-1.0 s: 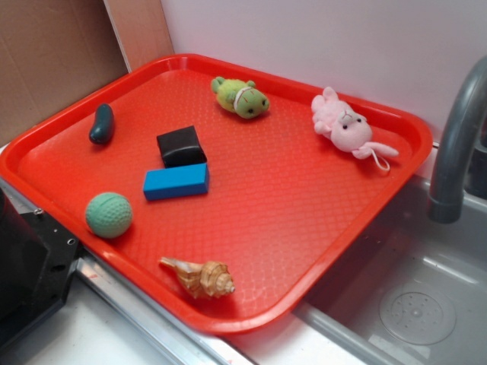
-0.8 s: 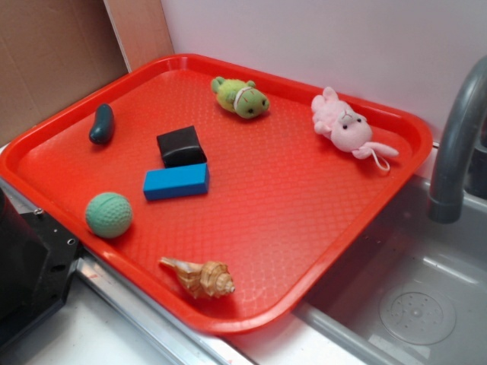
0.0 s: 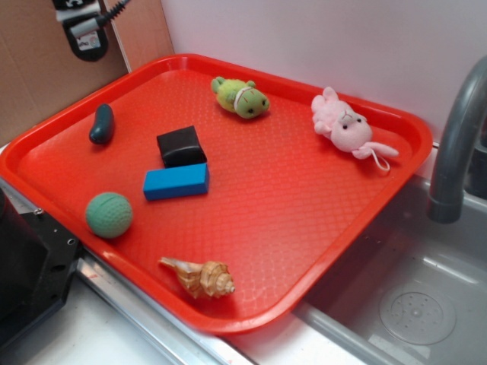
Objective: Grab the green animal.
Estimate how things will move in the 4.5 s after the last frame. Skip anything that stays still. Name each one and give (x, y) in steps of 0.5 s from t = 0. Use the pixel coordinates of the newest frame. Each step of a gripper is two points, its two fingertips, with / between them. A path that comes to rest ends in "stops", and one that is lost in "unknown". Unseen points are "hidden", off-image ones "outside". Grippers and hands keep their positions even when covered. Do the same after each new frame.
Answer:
green plush animal: (240, 97) (240, 97) (240, 97) (240, 97) (242, 97) (240, 90) (218, 55) (144, 23) (40, 9) (58, 11)
robot's right gripper: (99, 24)/(106, 51) (99, 24)/(106, 51) (156, 33)/(147, 66) (211, 63)/(198, 95) (237, 80)/(226, 109) (257, 97)/(246, 122) (227, 60)/(217, 82) (137, 29)/(139, 45) (32, 22)/(54, 32) (44, 24)/(73, 36)

